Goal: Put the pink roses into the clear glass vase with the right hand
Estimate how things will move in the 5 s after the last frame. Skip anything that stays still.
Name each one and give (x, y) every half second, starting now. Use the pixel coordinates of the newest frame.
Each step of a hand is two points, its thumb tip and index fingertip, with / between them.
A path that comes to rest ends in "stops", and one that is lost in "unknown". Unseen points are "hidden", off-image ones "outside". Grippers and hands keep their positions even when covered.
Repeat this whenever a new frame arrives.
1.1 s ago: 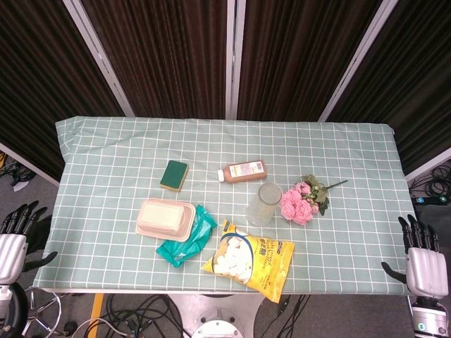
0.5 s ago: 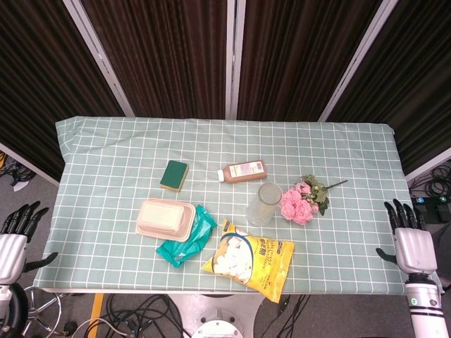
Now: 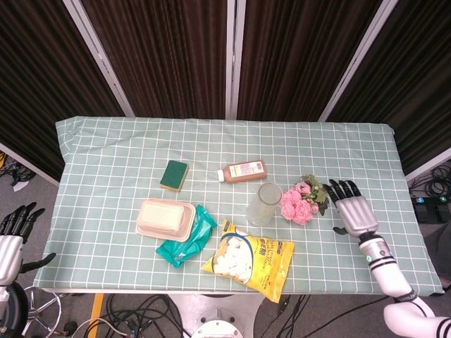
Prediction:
pink rose bouquet: (305, 200) (305, 200) (305, 201) (316, 202) (327, 184) (320, 168) (300, 169) (278, 181) (264, 192) (275, 194) (275, 194)
right robot hand: (333, 228)/(323, 184) (314, 218)/(302, 177) (312, 215)/(297, 177) (321, 203)/(314, 181) (338, 175)/(330, 157) (330, 152)/(321, 136) (309, 160)/(299, 142) (286, 180)/(282, 150) (277, 203)/(286, 151) (327, 221)/(343, 168) (370, 256)/(385, 211)

